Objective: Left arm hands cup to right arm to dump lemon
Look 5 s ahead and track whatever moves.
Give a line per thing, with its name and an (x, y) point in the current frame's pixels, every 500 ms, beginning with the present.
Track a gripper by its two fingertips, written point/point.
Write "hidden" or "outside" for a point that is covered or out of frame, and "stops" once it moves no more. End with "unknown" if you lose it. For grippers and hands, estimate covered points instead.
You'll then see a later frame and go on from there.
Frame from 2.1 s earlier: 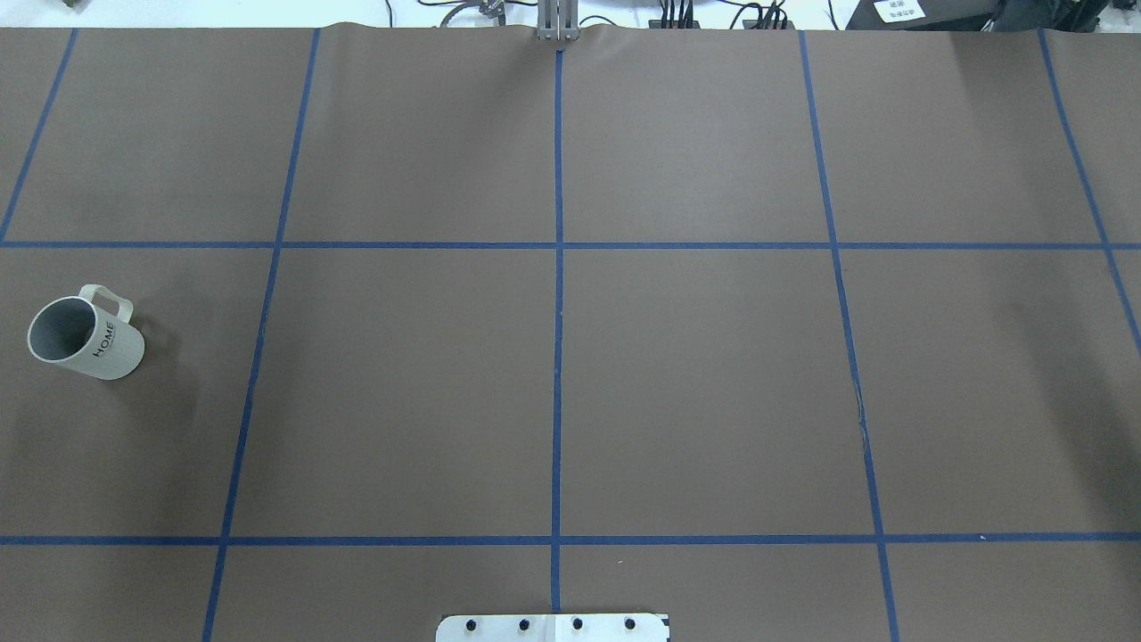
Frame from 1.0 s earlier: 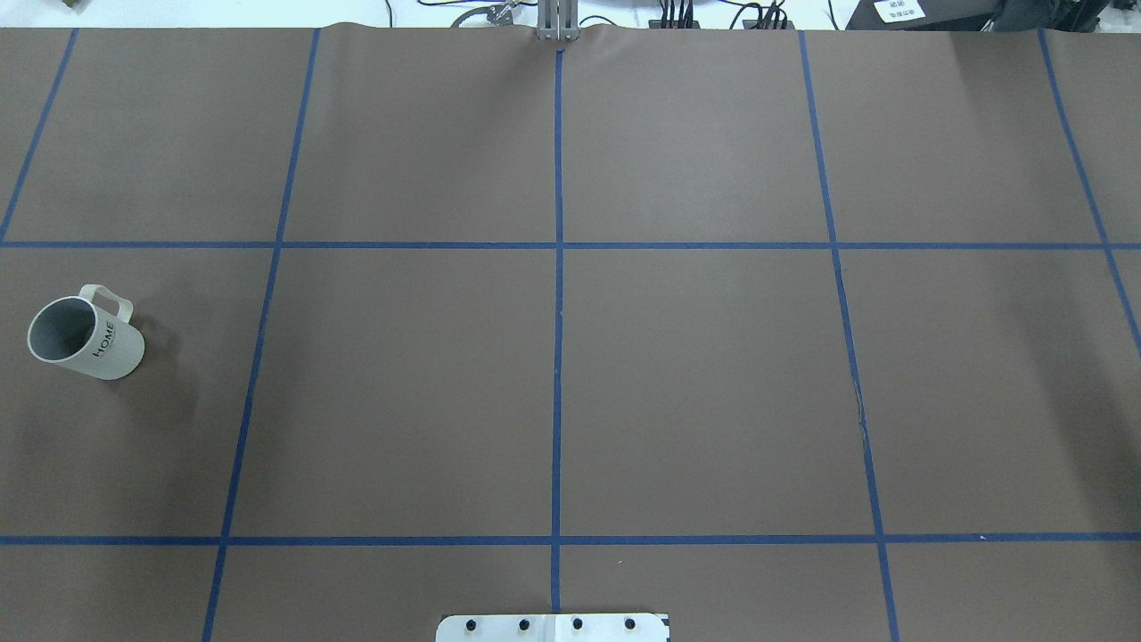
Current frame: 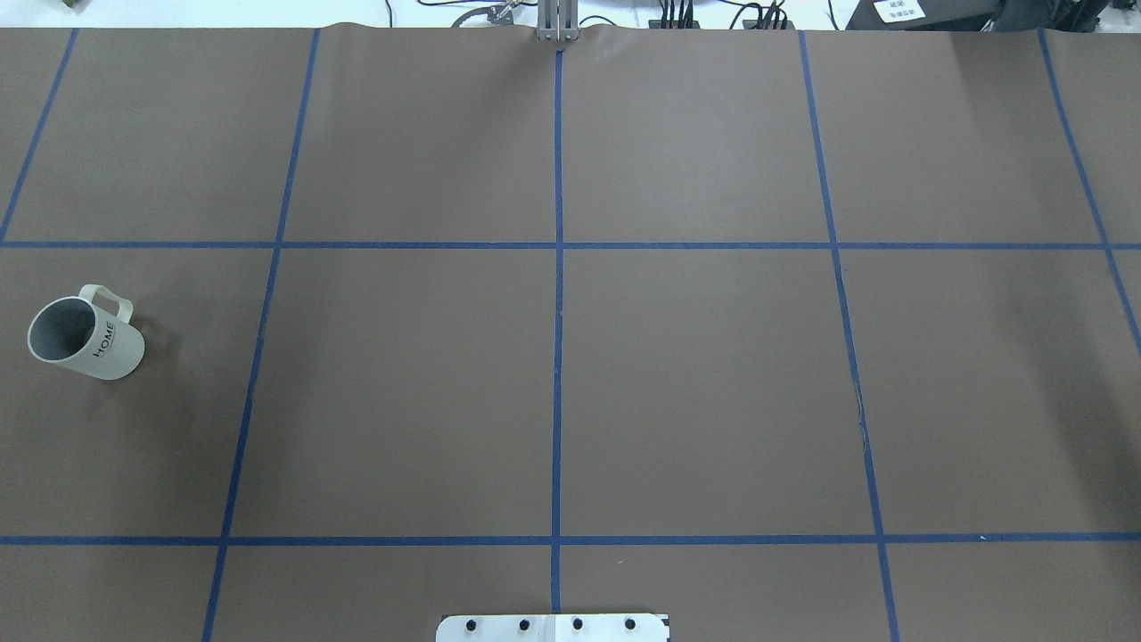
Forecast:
white mug: (87, 335) (87, 335) (87, 335) (87, 335) (91, 334) (100, 328) (146, 299) (265, 266) (380, 235) (460, 211) (537, 180)
robot's left gripper: outside outside/(32, 294) outside/(57, 315) (21, 319)/(76, 334) (46, 326)/(72, 335) (72, 332)/(74, 332) (87, 285)/(90, 284) (216, 240)/(218, 239) (338, 247)/(341, 246) (425, 223)/(427, 221) (503, 188)/(506, 187)
robot's right gripper: outside outside outside outside outside outside outside outside (1031, 180)/(1087, 155) (873, 176)/(930, 154) (737, 213)/(799, 184)

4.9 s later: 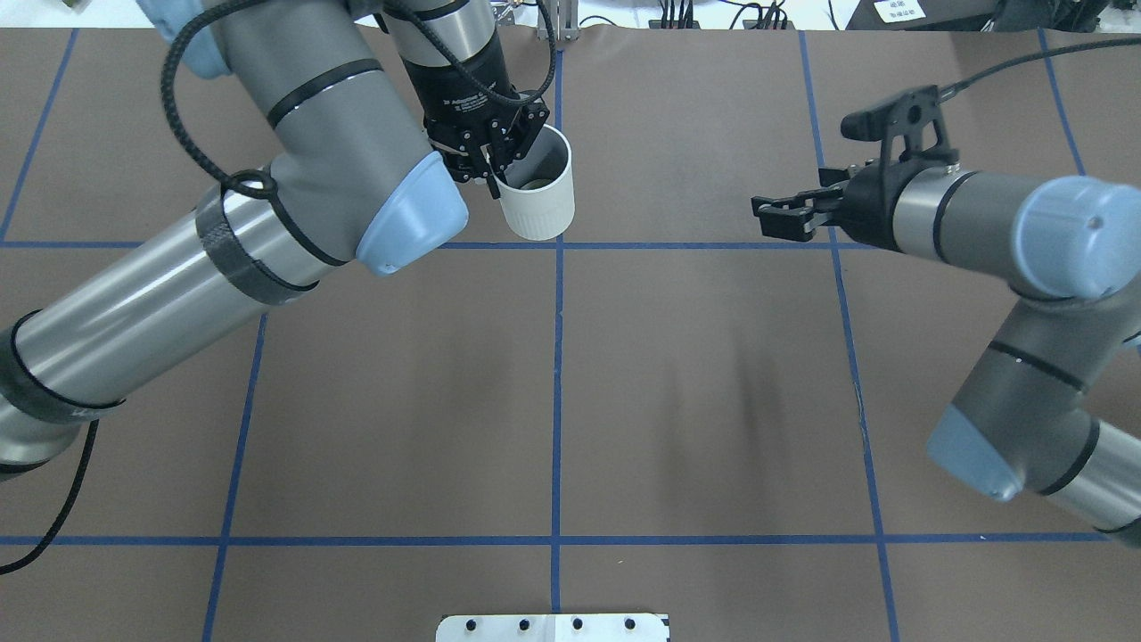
white mug: (535, 182) (552, 169) (569, 157) (590, 176) (602, 200) (609, 214) (616, 226) (622, 238) (627, 245) (633, 251) (636, 259)
lemon: hidden hidden hidden hidden (603, 209) (606, 219) (611, 232) (617, 245) (622, 253) (627, 264) (631, 271)
robot's left gripper: (497, 192)/(500, 190) (522, 174)/(524, 173) (533, 167)/(535, 166) (554, 187)/(557, 186) (568, 214)/(571, 212) (572, 224)/(575, 222) (581, 235)/(584, 234) (583, 252)/(586, 250) (588, 262)/(591, 261) (593, 270)/(596, 268) (597, 278)/(600, 277)
robot's right gripper: (752, 207)/(814, 179) (653, 262)/(720, 230) (611, 294)/(680, 262) (589, 295)/(661, 264) (576, 278)/(652, 250) stops

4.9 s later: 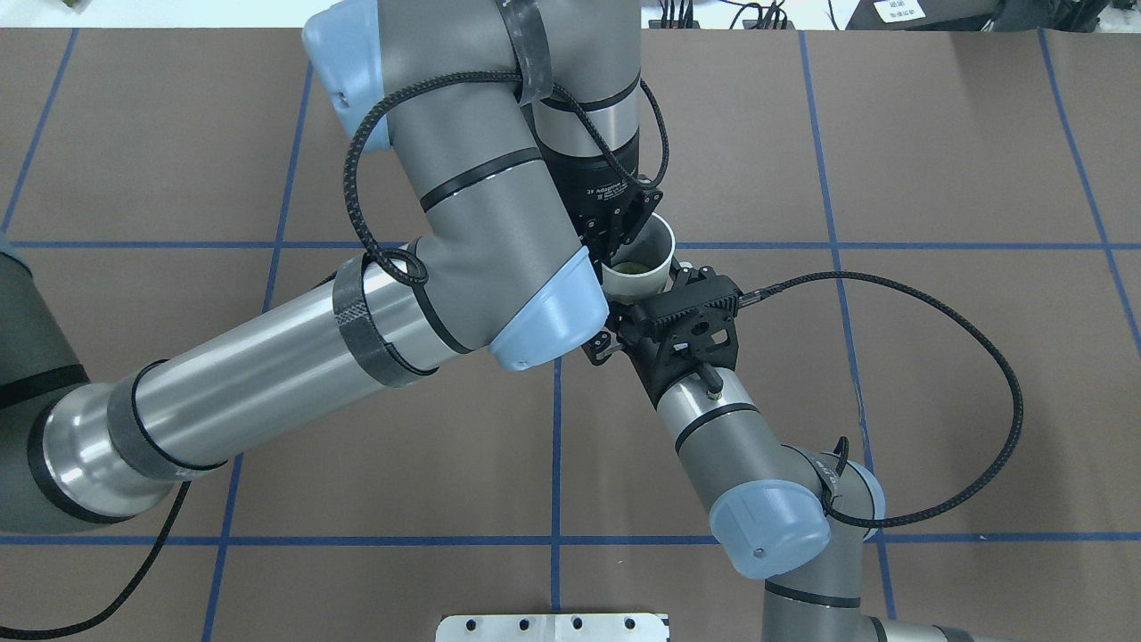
white mug: (636, 259) (636, 260) (635, 260) (630, 256) (661, 241) (765, 241) (913, 252) (1034, 278) (1105, 290) (1137, 289) hidden
lemon: (631, 271) (633, 273) (634, 273) (633, 271) (658, 260) hidden hidden hidden hidden hidden hidden
robot's left gripper: (597, 277)/(599, 276) (598, 280)/(601, 279) (597, 281)/(605, 277) (569, 271)/(631, 238) (528, 228)/(611, 180) (508, 205)/(592, 155) (501, 204)/(584, 154) (501, 212)/(582, 164) (496, 229)/(575, 183) (498, 240)/(577, 194) (502, 242)/(581, 196)
robot's right gripper: (583, 277)/(659, 255) (587, 275)/(658, 254) (588, 274)/(656, 254) (588, 273)/(655, 254) (613, 259)/(680, 241) (713, 254)/(776, 240) (865, 264)/(924, 251) (987, 287)/(1043, 273) (1070, 290)/(1123, 277) outside outside

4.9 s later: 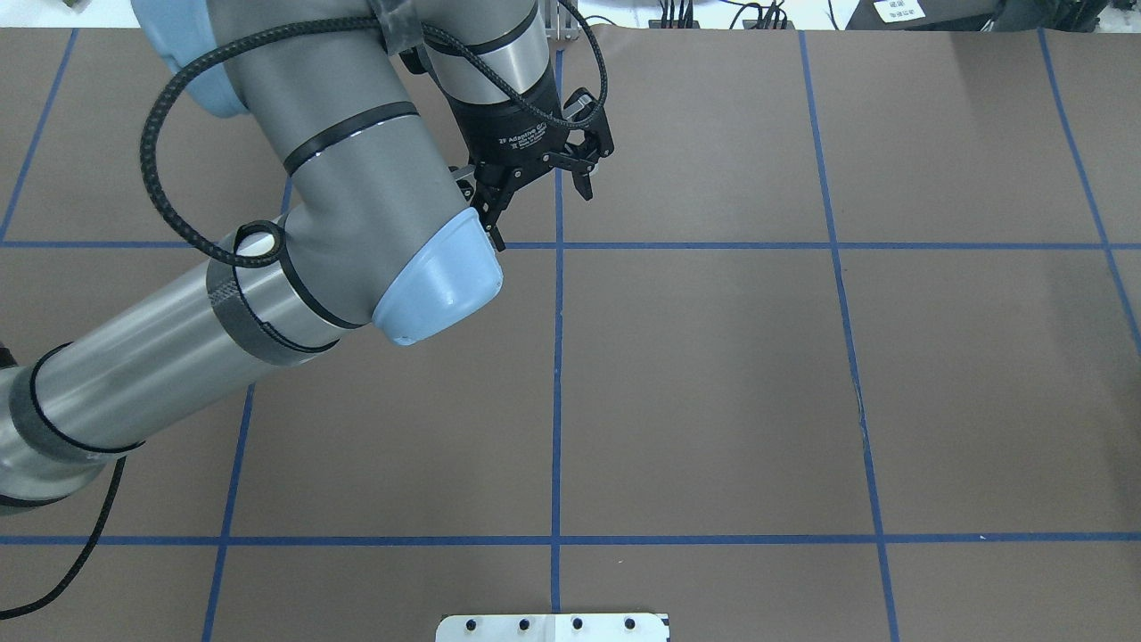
robot's left gripper: (502, 242)/(581, 196) (504, 243)/(583, 197) (504, 241)/(583, 196) (506, 237)/(586, 191) (506, 234)/(586, 188) (506, 233)/(586, 187) (505, 227)/(586, 180) (505, 217)/(586, 169) (503, 209)/(585, 161) (499, 204)/(581, 157) (495, 201)/(577, 154)

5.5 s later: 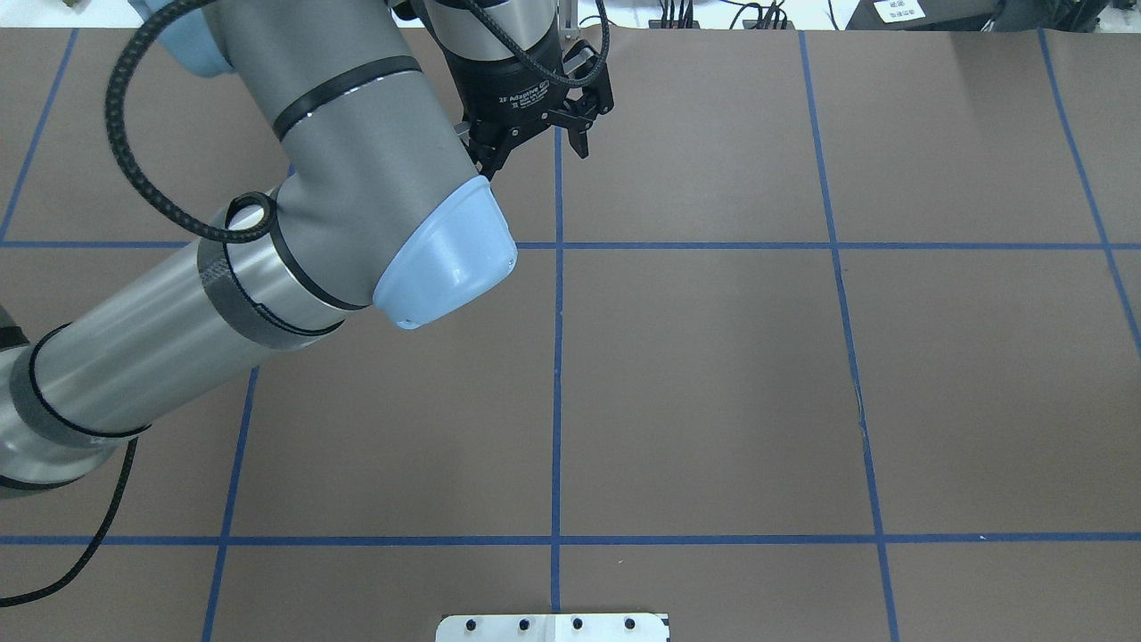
white mug: hidden hidden hidden hidden hidden hidden hidden hidden (1137, 237) (1036, 186) (898, 130)
robot's left gripper: (493, 201)/(575, 154) (492, 200)/(574, 153) (491, 200)/(572, 153) (485, 195)/(568, 149) (477, 194)/(560, 151) (465, 206)/(546, 166) (458, 215)/(538, 176) (452, 217)/(532, 181) (439, 219)/(520, 185) (446, 211)/(527, 181) (471, 206)/(551, 172)
robot's right gripper: outside outside outside outside outside outside outside outside outside (1013, 185)/(1059, 184) (846, 141)/(901, 138)

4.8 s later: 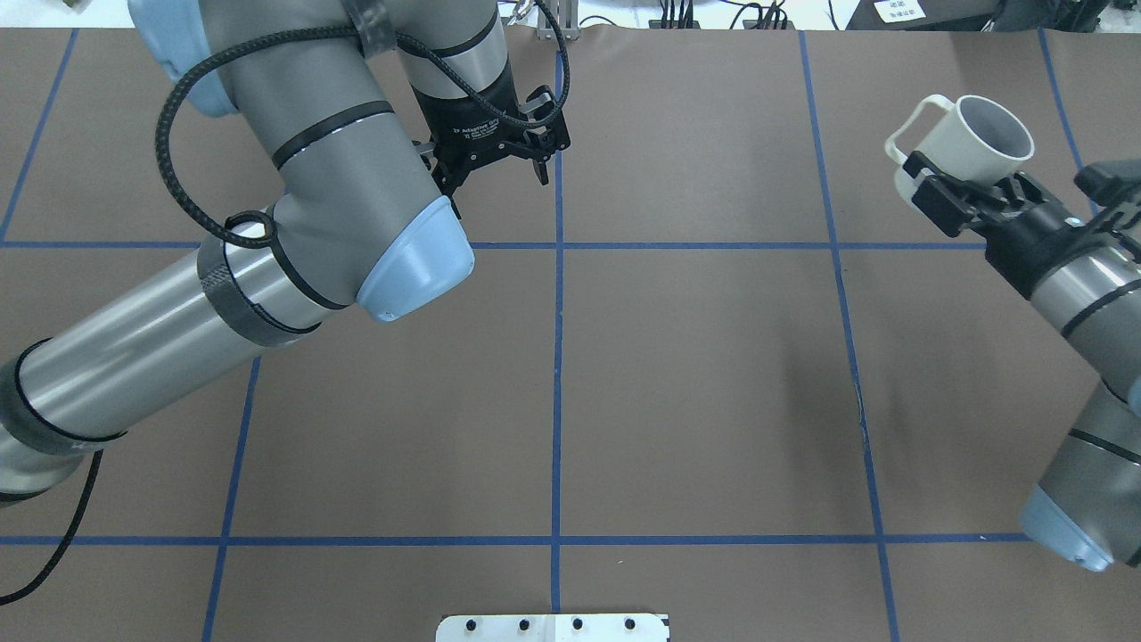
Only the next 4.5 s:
white mug: (963, 148) (818, 130) (735, 166) (691, 186) (659, 198) (647, 204) (635, 209) (630, 214) (625, 220) (624, 222)
robot's left gripper: (460, 210)/(539, 179) (493, 194)/(574, 158) (536, 172)/(613, 138) (548, 171)/(630, 133) (576, 179)/(646, 144) (564, 191)/(631, 161) (547, 203)/(612, 185) (558, 219)/(618, 203) (570, 226)/(620, 212) (572, 230)/(616, 218)
robot's right gripper: (904, 155)/(955, 152) (764, 145)/(824, 140) (687, 187)/(749, 175) (642, 213)/(705, 198) (620, 219)/(684, 204) (601, 231)/(665, 216) (586, 227)/(653, 213) (582, 226)/(649, 213) stops

